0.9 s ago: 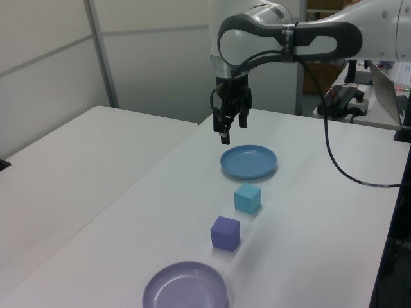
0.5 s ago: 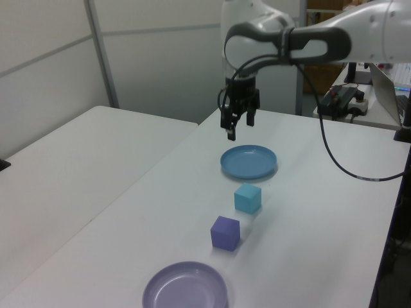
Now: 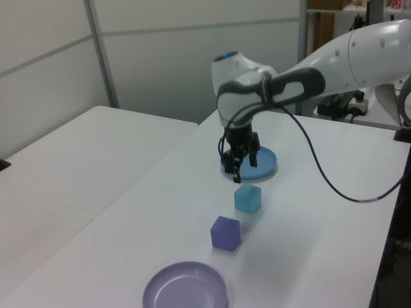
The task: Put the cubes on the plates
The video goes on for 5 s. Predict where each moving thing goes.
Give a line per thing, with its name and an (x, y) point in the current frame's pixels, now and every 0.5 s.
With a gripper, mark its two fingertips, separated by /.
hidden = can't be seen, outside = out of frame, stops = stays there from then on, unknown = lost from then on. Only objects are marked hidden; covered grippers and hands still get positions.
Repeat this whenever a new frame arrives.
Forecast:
light blue cube: (248, 198) (248, 198) (245, 192) (251, 151) (246, 138) (238, 145) (234, 150) (235, 150) (235, 150) hidden hidden
gripper: (254, 166)/(238, 181) (260, 189)/(247, 207) (255, 191)/(247, 203) (264, 137)/(252, 145) (253, 139)/(241, 147) (256, 132)/(237, 143) (256, 153)/(236, 167) (234, 184)/(216, 202) (226, 221)/(214, 245) (230, 218)/(218, 242) (230, 226)/(222, 243)

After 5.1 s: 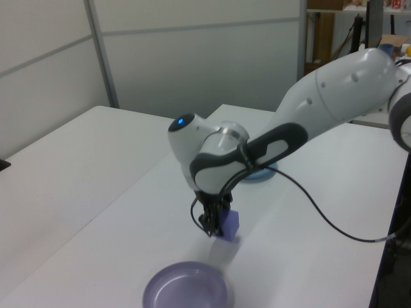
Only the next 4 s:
purple cube: (225, 225) (211, 236) (194, 267) (170, 276) (177, 280) stops
gripper: (229, 219)/(220, 235) (216, 226)/(206, 244) (202, 259)/(192, 280) (203, 255)/(187, 286) (218, 202)/(196, 227) (257, 138)/(233, 156) (258, 132)/(237, 146) (257, 124)/(239, 137) (258, 122)/(240, 136)

